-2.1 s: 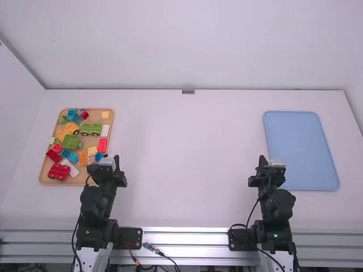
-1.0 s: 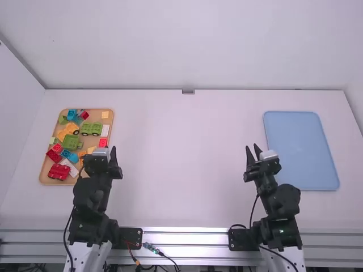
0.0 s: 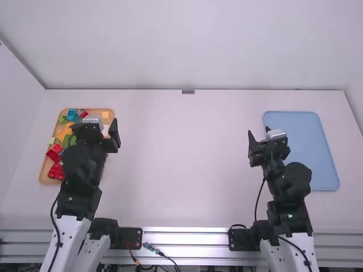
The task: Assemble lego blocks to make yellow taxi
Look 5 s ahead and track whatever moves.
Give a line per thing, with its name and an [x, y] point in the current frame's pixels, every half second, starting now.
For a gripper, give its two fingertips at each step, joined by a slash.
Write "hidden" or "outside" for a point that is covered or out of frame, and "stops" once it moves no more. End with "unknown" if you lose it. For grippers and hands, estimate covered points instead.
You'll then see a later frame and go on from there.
robot's left gripper: [95, 120]/[115, 120] [100, 126]/[124, 125] [96, 125]/[123, 123] [96, 124]/[122, 121] [81, 125]/[107, 119] [52, 129]/[79, 120] [43, 118]/[68, 112] [38, 108]/[63, 109] [38, 125]/[61, 128] [35, 124]/[57, 131] [47, 129]/[66, 137]
robot's right gripper: [249, 130]/[265, 126] [247, 110]/[272, 103] [237, 111]/[264, 104] [234, 117]/[260, 111] [234, 118]/[259, 113] [233, 115]/[258, 111] [233, 109]/[257, 105] [233, 112]/[257, 107] [224, 114]/[247, 107] [220, 116]/[243, 108] [220, 117]/[243, 109]

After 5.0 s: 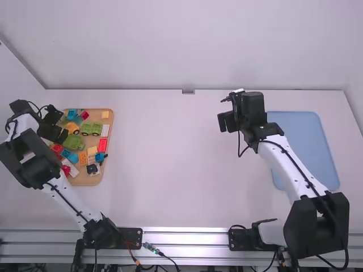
yellow lego car base: [68, 131] [68, 131] [69, 131] [69, 131] [69, 130] [70, 129] [67, 125] [88, 127] [128, 136] [157, 144] [168, 151]
green lego truck piece: [74, 142] [77, 143] [79, 145] [80, 145] [81, 145] [81, 146] [81, 146] hidden hidden hidden hidden
robot's left gripper: [47, 129]/[66, 137] [55, 128]/[73, 137] [58, 128]/[74, 138] [61, 136]/[76, 144] [60, 131]/[71, 137] [63, 132]/[71, 136] [59, 131]/[68, 133] [69, 123]/[77, 126] [115, 119]/[121, 129] [160, 143]/[161, 155] [165, 147]/[166, 159]
robot's right gripper: [220, 117]/[243, 109] [214, 119]/[237, 109] [212, 119]/[234, 110] [212, 119]/[234, 110] [212, 119]/[234, 110] [212, 119]/[234, 110] [212, 119]/[234, 110] [212, 119]/[234, 110] [213, 120]/[236, 110] [221, 120]/[243, 111] [214, 132]/[233, 119]

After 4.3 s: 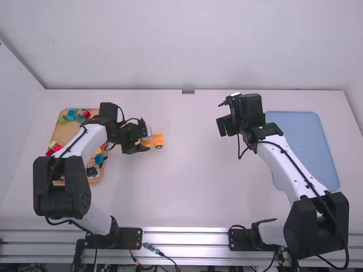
yellow lego car base: [152, 141] [164, 148] [175, 155] [183, 161] [184, 164] stops
robot's left gripper: [145, 136]/[147, 148] [164, 146]/[165, 158] [171, 156]/[171, 167] [178, 156]/[178, 167] [178, 153]/[179, 174] [165, 140]/[169, 161] [103, 120]/[118, 137] [77, 114]/[99, 124] [92, 107]/[112, 108] [93, 107]/[111, 105] [93, 109]/[112, 108]
robot's right gripper: [219, 122]/[242, 113] [216, 125]/[236, 114] [212, 137]/[229, 122] [214, 142]/[231, 126] [214, 142]/[231, 125] [214, 140]/[231, 123] [214, 139]/[231, 122] [213, 138]/[230, 121] [213, 138]/[231, 122] [216, 138]/[234, 123] [217, 138]/[235, 123]

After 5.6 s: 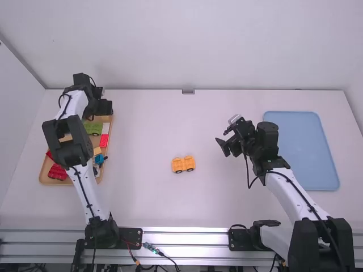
small yellow lego brick: [105, 115] hidden hidden hidden hidden hidden [109, 107] [154, 112] [199, 128] [210, 146] [212, 157]
robot's left gripper: [94, 113]/[112, 112] [97, 114]/[110, 114] [98, 116]/[110, 116] [100, 118]/[110, 118] [101, 117]/[109, 117] [103, 118]/[106, 118] [104, 110]/[109, 110] [149, 109]/[152, 112] [197, 127]/[198, 131] [207, 140]/[208, 145] [212, 155]/[212, 161]
robot's right gripper: [216, 138]/[234, 123] [215, 139]/[233, 123] [215, 140]/[233, 124] [215, 140]/[233, 124] [215, 140]/[233, 124] [215, 140]/[233, 124] [215, 140]/[233, 124] [225, 134]/[246, 122] [250, 136]/[274, 130] [257, 138]/[282, 134] [247, 138]/[271, 132]

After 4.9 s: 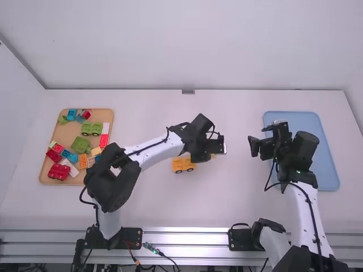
small yellow lego brick: [211, 156] [214, 162] [214, 164] [213, 164] stops
robot's left gripper: [209, 151]/[209, 157] [213, 161]/[213, 167] [211, 161]/[211, 166] [210, 162]/[210, 168] [207, 153]/[209, 173] [185, 114]/[191, 137] [181, 140]/[185, 162] [181, 149]/[186, 171] [173, 149]/[179, 171] [178, 151]/[181, 171] [182, 153]/[187, 174]
robot's right gripper: [249, 137]/[272, 131] [245, 141]/[268, 132] [242, 147]/[265, 136] [243, 145]/[268, 135] [243, 146]/[266, 136] [231, 152]/[249, 137] [214, 169]/[223, 148] [210, 170]/[216, 149] [209, 168]/[211, 148] stops

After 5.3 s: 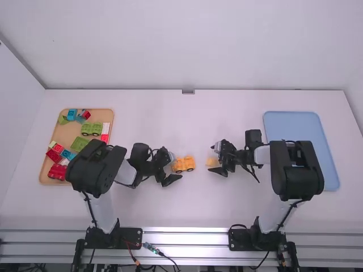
robot's left gripper: [174, 158]/[181, 176] [181, 153]/[186, 173] [179, 159]/[183, 172] [180, 157]/[182, 169] [176, 158]/[176, 170] [177, 153]/[177, 165] stops

